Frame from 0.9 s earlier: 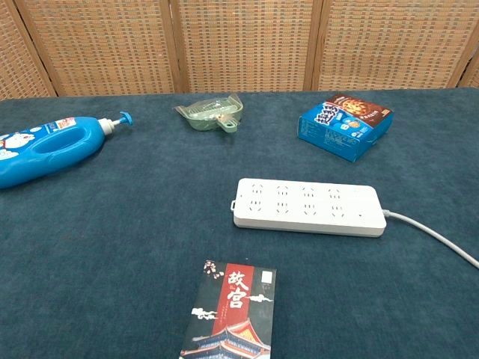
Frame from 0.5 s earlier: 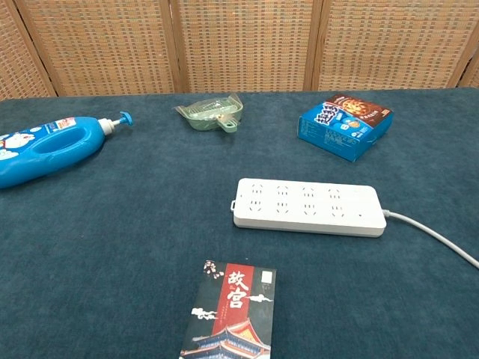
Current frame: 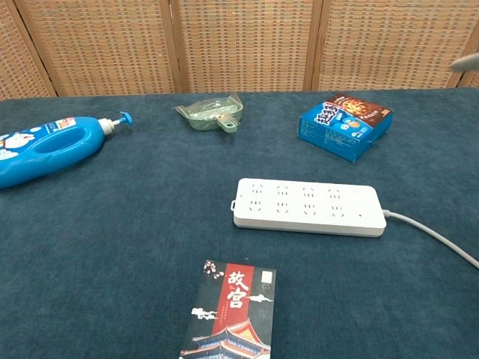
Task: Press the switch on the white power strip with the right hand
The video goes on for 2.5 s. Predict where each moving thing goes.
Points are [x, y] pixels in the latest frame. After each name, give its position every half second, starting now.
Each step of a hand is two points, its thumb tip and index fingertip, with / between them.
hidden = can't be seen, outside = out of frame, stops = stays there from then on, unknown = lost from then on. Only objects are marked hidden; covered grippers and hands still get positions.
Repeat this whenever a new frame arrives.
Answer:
right robot hand: [478, 112]/[451, 67] [422, 164]/[388, 149] [391, 191]/[358, 189] [388, 199]/[356, 199] [388, 203]/[358, 204] [385, 199]/[357, 201]

